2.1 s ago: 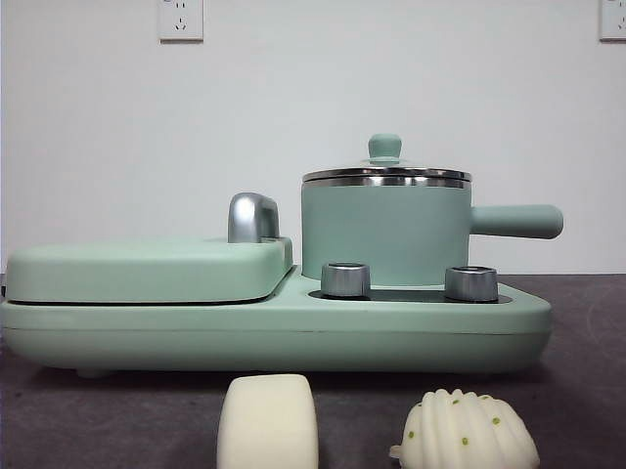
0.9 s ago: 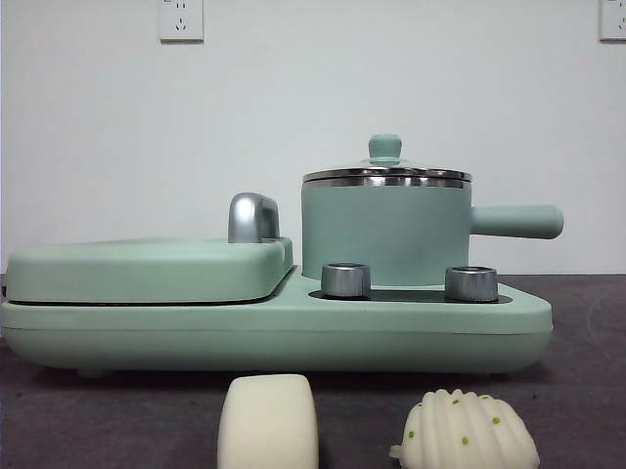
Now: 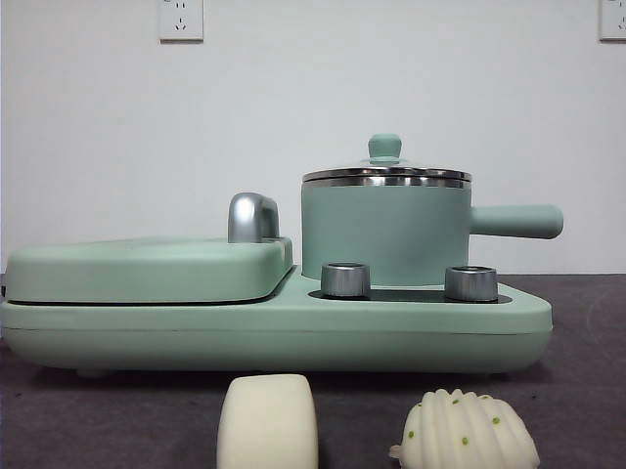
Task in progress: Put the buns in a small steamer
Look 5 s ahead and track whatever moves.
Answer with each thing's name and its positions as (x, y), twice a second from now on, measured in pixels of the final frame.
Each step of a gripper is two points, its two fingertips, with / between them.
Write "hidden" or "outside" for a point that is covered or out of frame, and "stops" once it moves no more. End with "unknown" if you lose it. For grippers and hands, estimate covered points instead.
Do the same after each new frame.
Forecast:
glass lid with green knob: (386, 165) (386, 165) (386, 165) (386, 165) (386, 165) (386, 165) (386, 165) (385, 157) (346, 134) (269, 103) (197, 107)
left gripper: outside outside (235, 26)/(282, 1) (305, 87)/(370, 30) (338, 123)/(403, 90) (352, 157)/(408, 137) (366, 159)/(404, 146) (368, 147)/(399, 142) (330, 119)/(360, 115) (256, 87)/(283, 85) (186, 92)/(212, 90)

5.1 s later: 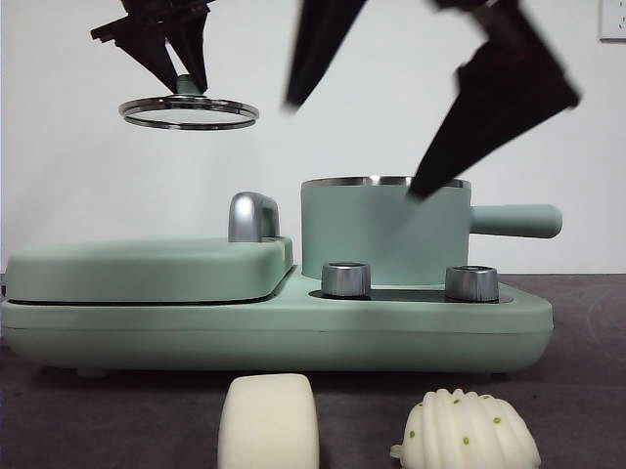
glass lid with green knob: (189, 108) (177, 108) stops
smooth white rectangular bun: (268, 426) (268, 426) (277, 418) (304, 229) (347, 115) hidden hidden hidden hidden hidden hidden
pleated bun with green specks: (467, 434) (467, 434) (467, 434) (467, 434) (467, 434) (467, 434) (467, 434) (467, 434) (467, 434) (467, 434) (455, 387)
left gripper: (177, 93)/(203, 92) (165, 94)/(193, 93) stops
right gripper: (291, 107)/(414, 197) (187, 390)/(350, 388) (236, 434)/(313, 412) (275, 224)/(330, 215) (337, 151)/(370, 150) (340, 205)/(380, 206) (324, 162)/(386, 175) (314, 111)/(388, 133) outside (473, 282)/(587, 307) (404, 359)/(516, 345)

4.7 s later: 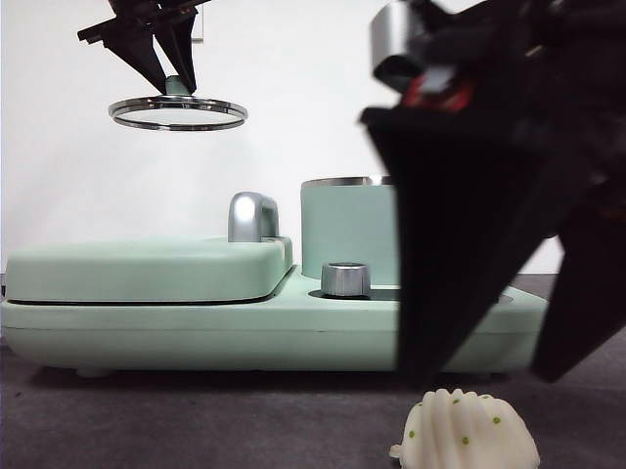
glass lid with green knob: (178, 108) (178, 108) (178, 108) (178, 108) (179, 108) (181, 108) (183, 108) (216, 104) (302, 90) (375, 97) (395, 139)
pleated bun with green specks: (467, 434) (450, 366) (436, 233) (421, 135) hidden hidden hidden hidden hidden hidden hidden
left gripper: (166, 94)/(194, 93) (166, 94)/(194, 93) (166, 94)/(194, 93) (166, 94)/(194, 93) (168, 94)/(195, 93) (169, 94)/(196, 93) (172, 94)/(199, 92) (203, 89)/(231, 87) (283, 68)/(315, 66) (353, 75)/(390, 71) (375, 122)/(409, 118)
right gripper: (414, 387)/(546, 379) (400, 347)/(502, 330) (391, 235)/(468, 220) (391, 138)/(447, 133) (389, 192)/(434, 189) (379, 210)/(437, 211) (382, 109)/(444, 118) outside outside outside outside

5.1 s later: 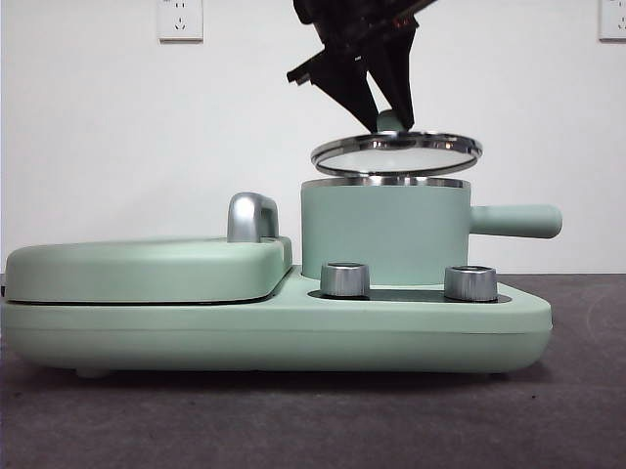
glass lid with green knob: (396, 149) (391, 157) (388, 162) stops
left gripper: (377, 133)/(410, 129) (372, 144)/(405, 140) (371, 152)/(403, 148) (372, 156)/(404, 152) (358, 161)/(402, 155) (336, 165)/(405, 157) outside outside outside outside outside

